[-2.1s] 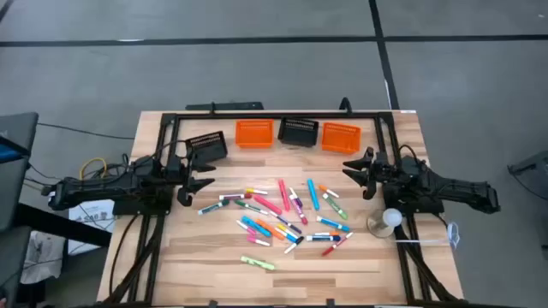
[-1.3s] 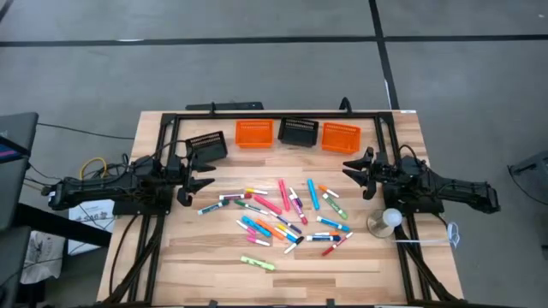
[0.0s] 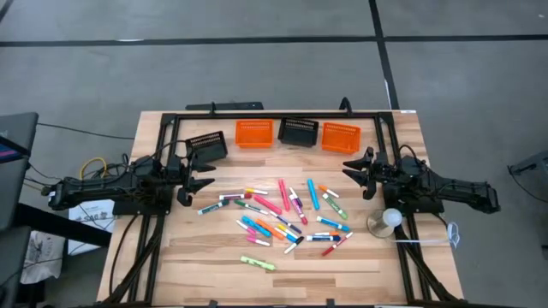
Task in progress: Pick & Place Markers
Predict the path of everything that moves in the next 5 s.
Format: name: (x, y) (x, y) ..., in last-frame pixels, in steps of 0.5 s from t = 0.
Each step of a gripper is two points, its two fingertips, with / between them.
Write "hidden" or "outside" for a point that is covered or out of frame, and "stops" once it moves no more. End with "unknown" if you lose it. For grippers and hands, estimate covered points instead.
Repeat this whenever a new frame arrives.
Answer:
robot's right gripper: (342, 170)/(342, 164) (343, 169)/(343, 164) (349, 167)/(349, 161) (332, 170)/(333, 163) (319, 171)/(320, 165) (311, 175)/(313, 167) (309, 187)/(314, 177) (309, 189)/(316, 180) (308, 192)/(316, 184) (307, 197)/(315, 189) (307, 199)/(315, 191)

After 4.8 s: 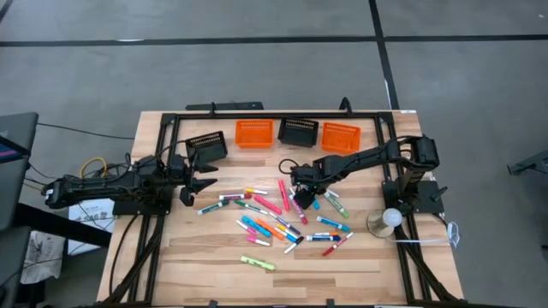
solid blue marker: (313, 194) (313, 193) (313, 192) (305, 182) (284, 168) (263, 167) (245, 167) (242, 168) stops
robot's left gripper: (219, 170)/(218, 180) (219, 170)/(218, 180) (219, 170)/(218, 180) (217, 168)/(216, 178) (211, 163)/(208, 174) (213, 161)/(210, 170) (230, 163)/(228, 173) (236, 159)/(234, 169) (240, 157)/(239, 166) (242, 156)/(241, 164) (242, 159)/(241, 162)
robot's right gripper: (307, 198)/(315, 190) (309, 197)/(315, 191) (310, 194)/(311, 192) (300, 182)/(302, 180) (280, 169)/(281, 167) (261, 175)/(261, 173) (239, 168)/(239, 166) (237, 169)/(237, 167) stops

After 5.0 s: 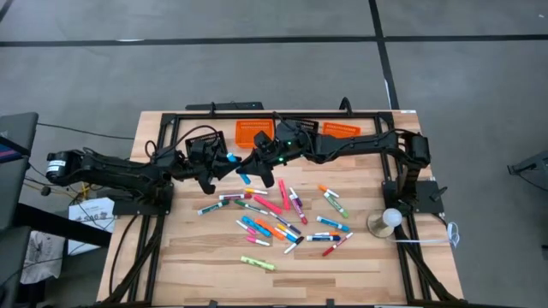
solid blue marker: (239, 169) (239, 169) (234, 165) (230, 161) (224, 156) (217, 144) (209, 142) (207, 142) (207, 146) stops
robot's left gripper: (242, 159)/(241, 162) (242, 159)/(241, 162) (243, 157)/(243, 160) (236, 156)/(237, 159) (230, 146)/(231, 149) (225, 137)/(227, 140) (216, 135)/(218, 137) (215, 137)/(217, 140) (212, 141)/(214, 144) (211, 139)/(213, 143) (212, 132)/(217, 140)
robot's right gripper: (236, 173)/(236, 170) (243, 175)/(240, 168) (255, 166)/(250, 160) (274, 146)/(270, 137) (305, 138)/(306, 127) (327, 134)/(331, 124) (337, 140)/(340, 131) (344, 142)/(348, 134) stops

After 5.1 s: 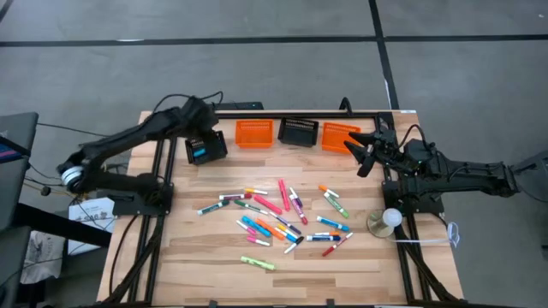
robot's left gripper: (216, 134)/(221, 141) (229, 169)/(231, 177) (230, 192)/(232, 200) (228, 201)/(231, 208) (227, 195)/(233, 206) (227, 193)/(234, 208) (210, 197)/(222, 208) (203, 199)/(215, 212) (209, 200)/(218, 214) (209, 201)/(216, 217) (212, 200)/(220, 215)

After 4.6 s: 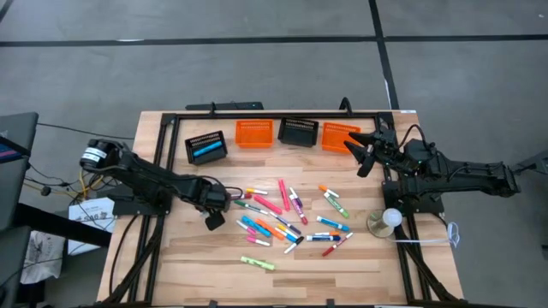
teal dry-erase marker: (213, 207) (213, 207) (213, 207) (213, 207) (213, 207) (214, 208) (214, 209) (214, 213) (215, 218) (215, 223) (218, 229)
robot's left gripper: (209, 201)/(217, 216) (212, 200)/(219, 215) (209, 200)/(217, 215) (210, 200)/(218, 215) (211, 201)/(216, 210) (212, 206)/(213, 209) (211, 209)/(212, 213) (211, 209)/(214, 215) (210, 210)/(216, 220) (226, 206)/(230, 214) (254, 201)/(255, 214)

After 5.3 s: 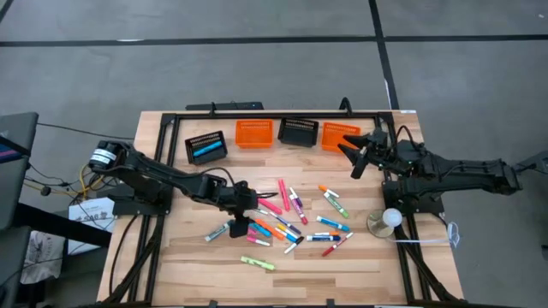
teal dry-erase marker: (219, 231) (221, 233) (222, 236) (224, 239) (224, 240) (222, 237) (224, 240) stops
orange highlighter: (270, 229) (270, 229) (270, 229) (271, 228) (271, 228) (271, 228) (271, 228) (271, 228) (274, 227) (279, 223) (285, 220)
white marker with blue cap: (286, 234) (286, 234) (286, 234) (286, 234) (286, 234) (286, 234) (286, 234) (286, 234) (287, 234) (290, 230) (295, 227)
white marker with yellow cap: (288, 231) (288, 231) (288, 231) (288, 231) (288, 231) (288, 231) (288, 231) (288, 231) (289, 230) (293, 227) (299, 223)
white marker with navy cap: (286, 222) (286, 222) (286, 222) (286, 222) (286, 222) (286, 222) (286, 222) (286, 222) (286, 222) (289, 218) (293, 214)

